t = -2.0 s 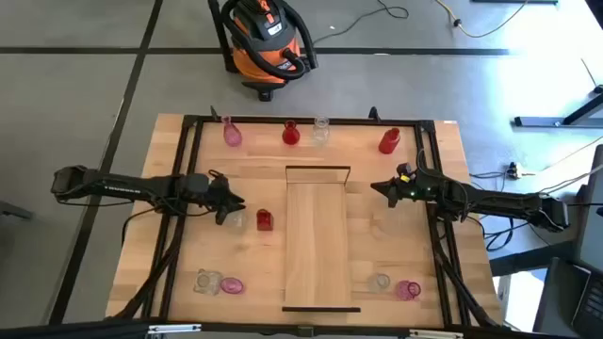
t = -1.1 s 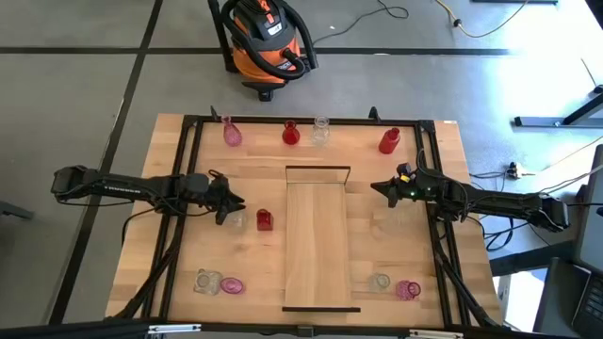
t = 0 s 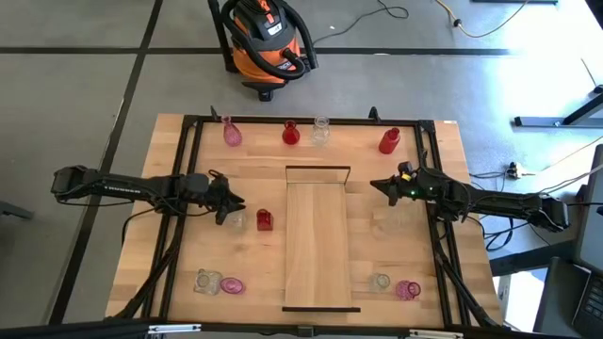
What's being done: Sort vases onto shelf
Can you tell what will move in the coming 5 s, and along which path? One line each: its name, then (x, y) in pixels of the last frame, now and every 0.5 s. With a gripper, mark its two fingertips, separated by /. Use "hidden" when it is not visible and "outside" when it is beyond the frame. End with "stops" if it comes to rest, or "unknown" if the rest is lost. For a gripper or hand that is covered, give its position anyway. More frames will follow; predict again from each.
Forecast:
robot's left gripper: (245, 202)/(246, 207) (245, 191)/(246, 198) (230, 144)/(231, 147) (174, 112)/(168, 115) (211, 98)/(213, 104) (209, 108)/(213, 113) (218, 114)/(222, 119) stops
robot's right gripper: (370, 183)/(370, 183) (374, 164)/(374, 164) (415, 126)/(415, 126) (435, 97)/(435, 97) (359, 82)/(367, 77) (381, 105)/(393, 103) (386, 128)/(397, 127) (388, 133)/(398, 132) (396, 128)/(407, 129) (389, 140)/(399, 143) (390, 137)/(400, 140)

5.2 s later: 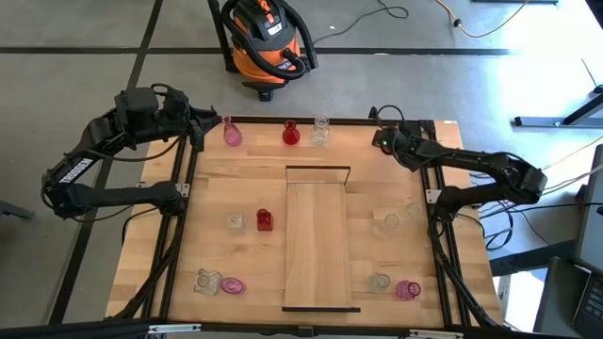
red cylindrical vase: hidden hidden hidden hidden (388, 139) (388, 139) (388, 139) hidden hidden (377, 149) (371, 162)
robot's left gripper: (218, 113)/(222, 118) (218, 113)/(222, 119) (218, 113)/(222, 119) (218, 113)/(222, 119) (217, 114)/(222, 120) (224, 116)/(228, 121) (229, 118)/(233, 123) stops
robot's right gripper: (391, 136)/(399, 138) (393, 137)/(393, 137) (389, 140)/(389, 140) (383, 149)/(383, 149) (381, 146)/(395, 147) (385, 140)/(402, 142) (387, 129)/(403, 133) (392, 128)/(402, 131) (392, 129)/(397, 131) (377, 140)/(383, 141) (379, 142)/(384, 142)

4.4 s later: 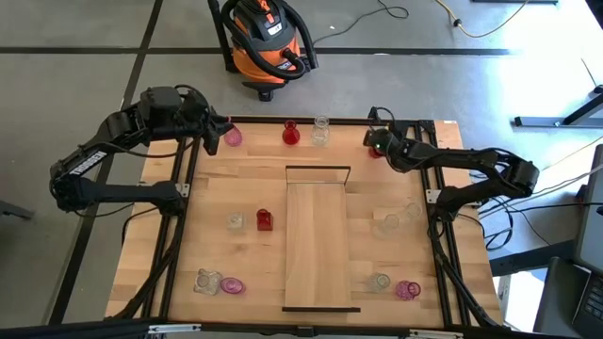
red cylindrical vase: (379, 146) (372, 160) (365, 173) (354, 197) (340, 218) (332, 207) (322, 199) (318, 195) stops
robot's left gripper: (230, 121)/(234, 126) (230, 122)/(234, 127) (230, 121)/(234, 127) (231, 119)/(235, 125) (231, 119)/(235, 125) (231, 119)/(235, 125) (232, 120)/(236, 126) (232, 121)/(235, 127) (232, 121)/(235, 127) (236, 130)/(239, 137) (220, 205)/(219, 210)
robot's right gripper: (381, 136)/(385, 137) (379, 144)/(385, 143) (375, 150)/(380, 148) (354, 183)/(358, 180) (334, 213)/(336, 208) (326, 200)/(330, 196) (312, 193)/(314, 188) (310, 190)/(314, 184) (305, 190)/(311, 180) (311, 168)/(319, 158) (338, 140)/(348, 132)

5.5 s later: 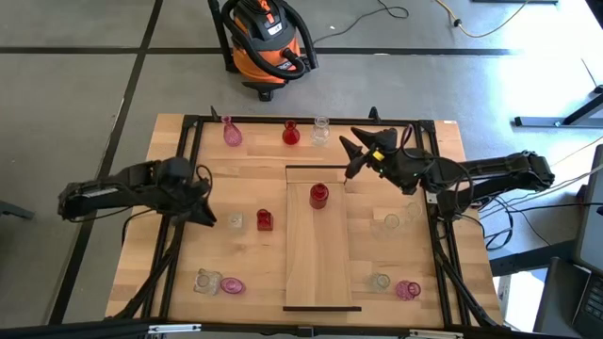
small clear square vase: (236, 221) (236, 221) (236, 220) (238, 215) (241, 210) (242, 211) (243, 212) (243, 211) (246, 208) (248, 205) (248, 203)
robot's left gripper: (216, 222)/(214, 226) (233, 204)/(230, 215) (234, 213)/(232, 226) (238, 205)/(238, 220) (238, 200)/(241, 214) (241, 199)/(244, 213) (242, 201)/(244, 215) (243, 205)/(244, 215) (246, 207)/(247, 215) (247, 201)/(248, 206) (247, 199)/(248, 203)

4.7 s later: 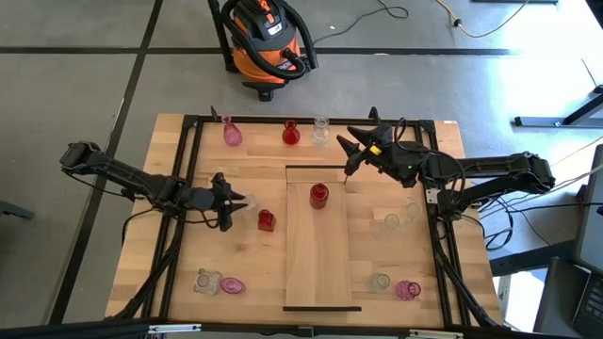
small clear square vase: (248, 203) (247, 203) (247, 203) (247, 203) (245, 199) (245, 198) (247, 197) (249, 195) (253, 191) (268, 190) (295, 207)
robot's left gripper: (247, 199)/(248, 205) (244, 200)/(245, 204) (241, 205)/(242, 208) (242, 201)/(244, 211) (242, 192)/(246, 203) (246, 190)/(251, 200) (248, 190)/(254, 199) (249, 189)/(253, 194) (253, 185)/(256, 191) (262, 180)/(263, 188) (301, 201)/(304, 209)
robot's right gripper: (338, 136)/(348, 128) (338, 136)/(347, 128) (338, 136)/(348, 128) (338, 136)/(348, 128) (338, 136)/(348, 128) (338, 136)/(348, 128) (338, 136)/(348, 128) (339, 137)/(348, 130) (339, 136)/(348, 129) (339, 133)/(348, 127) (363, 120)/(374, 113)

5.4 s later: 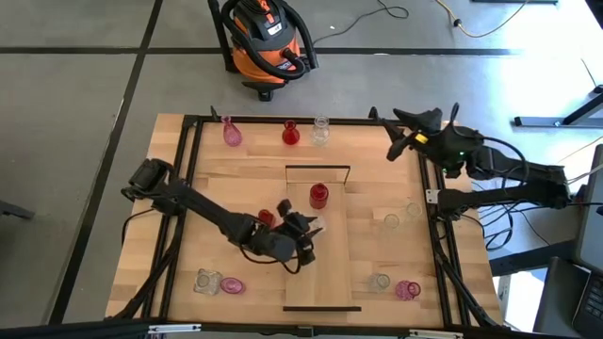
robot's left gripper: (318, 219)/(322, 226) (320, 218)/(323, 226) (320, 218)/(323, 229) (323, 216)/(325, 227) (317, 197)/(322, 208) (258, 231)/(262, 238) (216, 279)/(221, 285) (197, 274)/(204, 279) (198, 271)/(205, 275) (199, 276)/(206, 280) (205, 271)/(207, 272)
robot's right gripper: (383, 119)/(393, 111) (383, 120)/(393, 112) (384, 120)/(393, 112) (384, 120)/(393, 112) (382, 121)/(392, 114) (382, 121)/(392, 113) (373, 126)/(382, 117) stops

